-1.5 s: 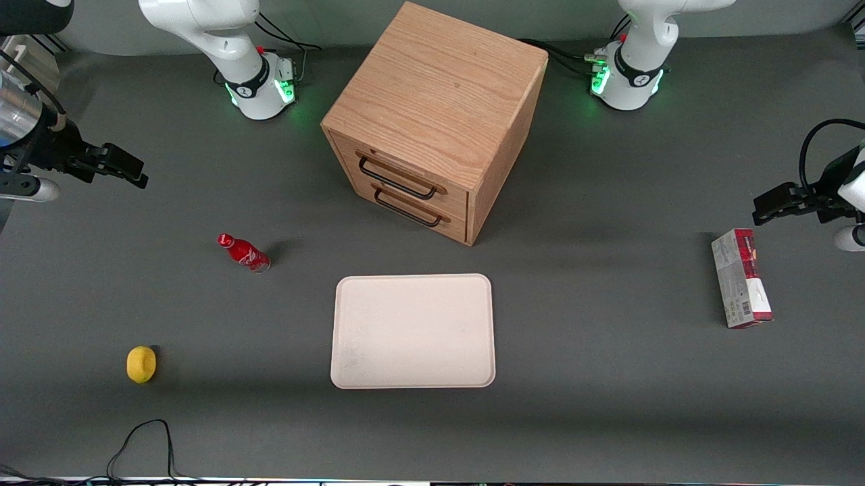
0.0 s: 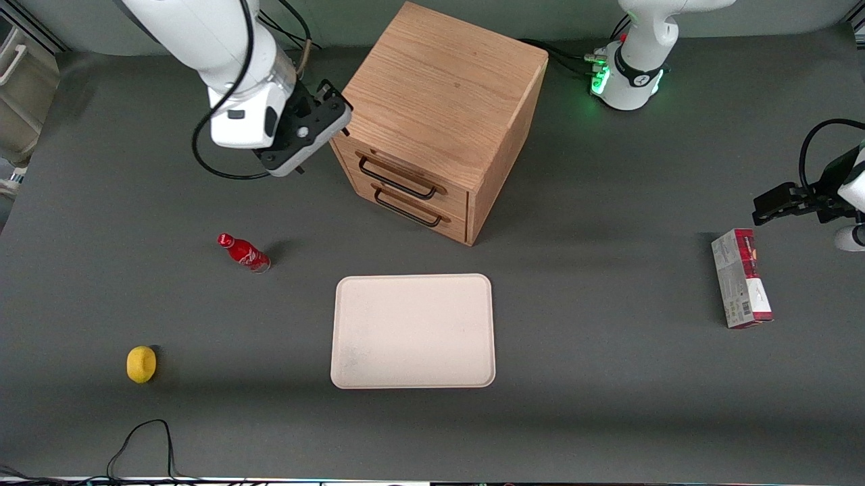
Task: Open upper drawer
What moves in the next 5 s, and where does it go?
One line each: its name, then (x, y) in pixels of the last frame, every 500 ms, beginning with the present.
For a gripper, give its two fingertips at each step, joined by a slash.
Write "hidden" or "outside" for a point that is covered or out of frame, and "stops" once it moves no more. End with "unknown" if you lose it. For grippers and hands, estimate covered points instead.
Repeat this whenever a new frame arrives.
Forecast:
wooden upper drawer with black handle: (424, 131) (424, 131) (424, 131) (424, 131) (424, 131) (424, 132) (420, 139) (416, 146) (408, 160) (394, 184) (377, 214)
gripper: (302, 168)/(344, 133) (341, 194)/(375, 160) (360, 199)/(391, 167) (367, 206)/(397, 176) (368, 208)/(397, 176) (365, 212)/(394, 181) (366, 213)/(395, 182) (360, 226)/(390, 196) (349, 249)/(379, 219) (329, 275)/(361, 246) (298, 301)/(333, 274)

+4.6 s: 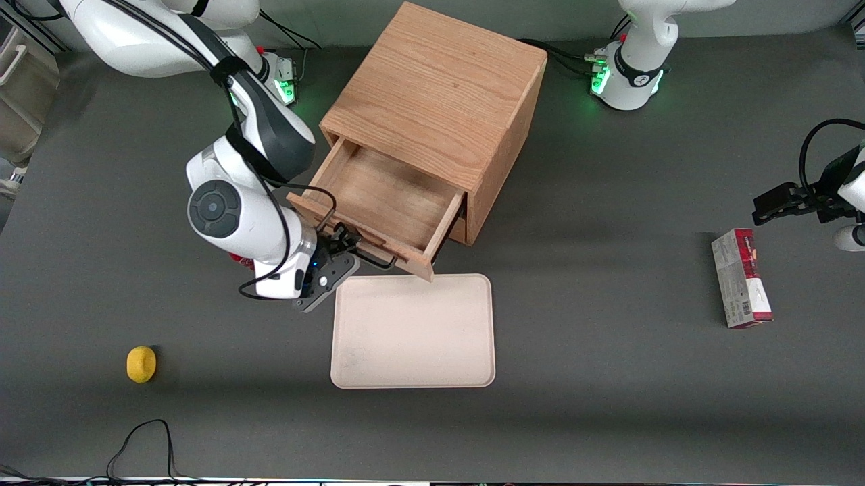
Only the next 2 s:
wooden upper drawer with black handle: (391, 190) (375, 218) (372, 224) stops
gripper: (323, 281)/(356, 252) (292, 306)/(328, 280) (281, 308)/(319, 281) (151, 255)/(200, 242) (102, 164)/(149, 162)

